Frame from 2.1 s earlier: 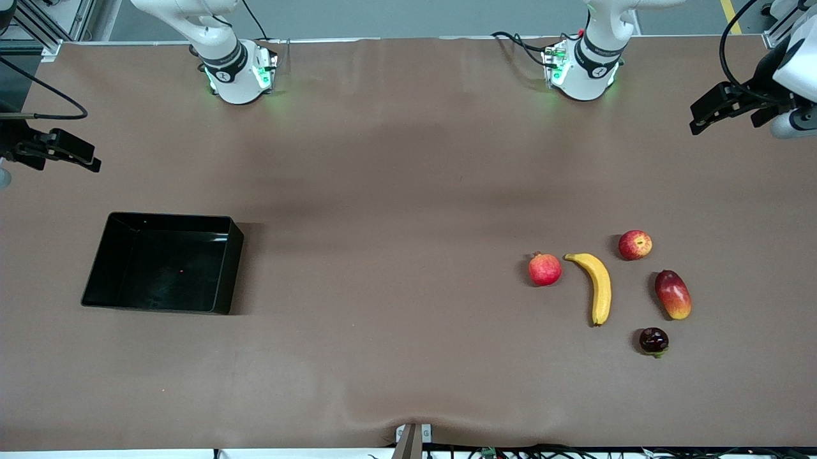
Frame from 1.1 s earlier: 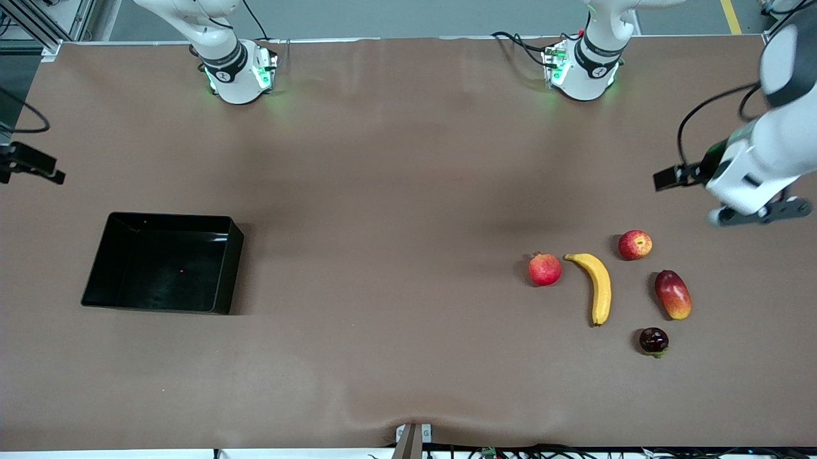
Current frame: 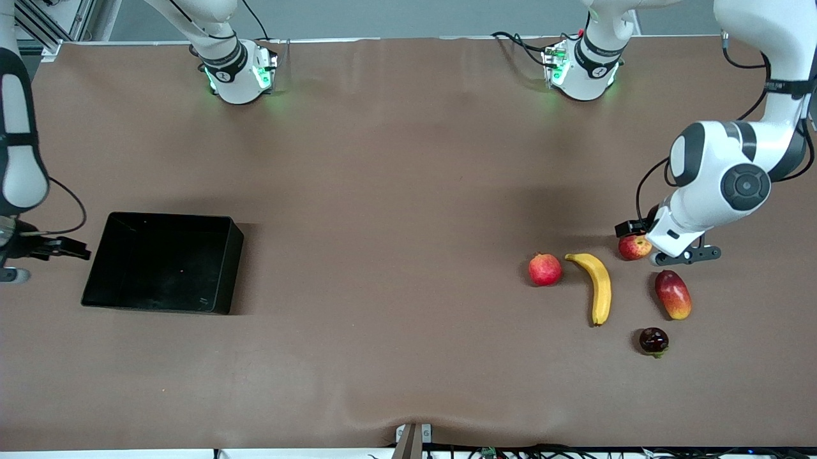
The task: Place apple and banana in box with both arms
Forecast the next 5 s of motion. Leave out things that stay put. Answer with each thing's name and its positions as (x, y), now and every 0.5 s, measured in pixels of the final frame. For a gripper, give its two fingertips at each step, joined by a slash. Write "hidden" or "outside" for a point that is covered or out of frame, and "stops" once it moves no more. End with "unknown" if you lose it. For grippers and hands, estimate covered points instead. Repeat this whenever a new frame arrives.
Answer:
black box: (163, 263) (163, 263) (163, 263) (168, 262) (189, 262) (269, 252) (350, 243) (404, 236) (428, 231) stops
red apple: (634, 245) (634, 245) (634, 245) (637, 247) (646, 250) (646, 233) (611, 222) (553, 218) (505, 227) (487, 225) (469, 223)
robot's left gripper: (621, 234)/(658, 229) (620, 240)/(655, 236) (615, 243)/(650, 239) (620, 245)/(647, 242) (633, 246)/(663, 243) (635, 226)/(671, 224) (592, 215)/(627, 211) (536, 211)/(569, 205) (486, 222)/(515, 214) (458, 225)/(484, 215) (447, 219)/(470, 210)
robot's right gripper: (46, 256)/(84, 255) (83, 260)/(117, 259) (112, 259)/(122, 258) (110, 269)/(111, 269) (128, 277)/(129, 276) (209, 270)/(211, 270) (293, 248)/(294, 248) (341, 230)/(342, 230) (368, 224)/(369, 225) (359, 227)/(380, 228) (324, 237)/(358, 240)

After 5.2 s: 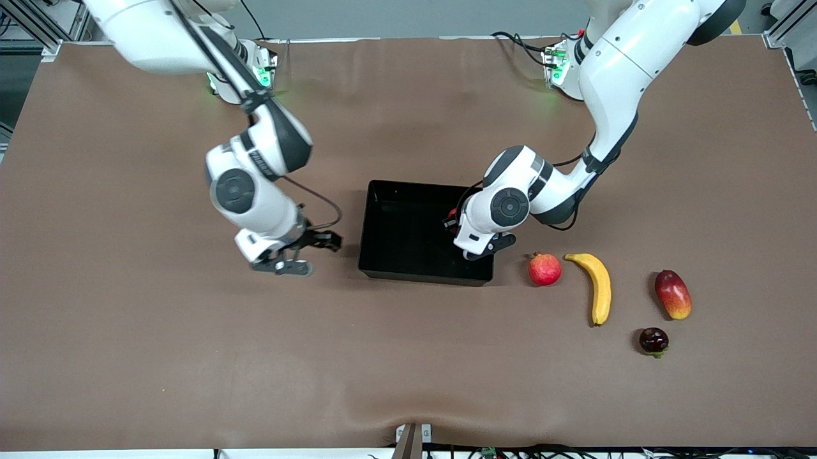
yellow banana: (595, 286) (595, 286) (595, 286) (595, 286) (595, 286) (595, 287) (600, 279) (566, 248) (468, 221) (421, 222) (413, 226)
robot's left gripper: (447, 222)/(470, 212) (451, 237)/(480, 223) (548, 243)/(584, 223) (620, 264)/(656, 247) (611, 287)/(643, 275) (589, 291)/(614, 282) (598, 284)/(610, 281) (569, 249)/(584, 246) (462, 218)/(477, 216) (418, 220)/(432, 218) (409, 232)/(421, 230)
robot's right gripper: (300, 245)/(335, 248) (222, 260)/(258, 255) (152, 243)/(193, 240) (115, 224)/(160, 220) (101, 193)/(149, 189) (65, 164)/(113, 164) (54, 139)/(103, 141) stops

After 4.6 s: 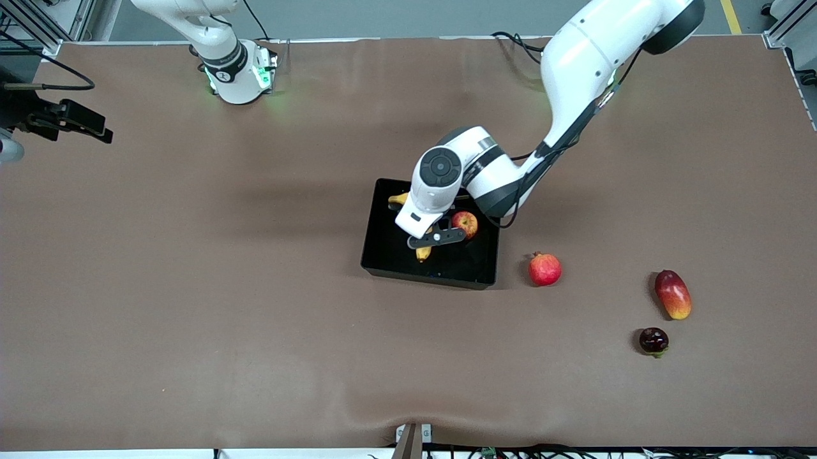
robot's left gripper: (415, 223)/(428, 220) (407, 234)/(421, 232) (424, 266)/(460, 259) (534, 271)/(578, 259) (607, 229)/(655, 214) (676, 179)/(730, 170) (700, 145)/(755, 136) (703, 124)/(759, 117) stops
robot's right gripper: (59, 135)/(109, 138) (54, 134)/(104, 136) (55, 134)/(105, 135) (33, 138)/(85, 141) (28, 138)/(80, 140) (29, 144)/(82, 146) (35, 140)/(88, 142) (42, 134)/(95, 134) stops

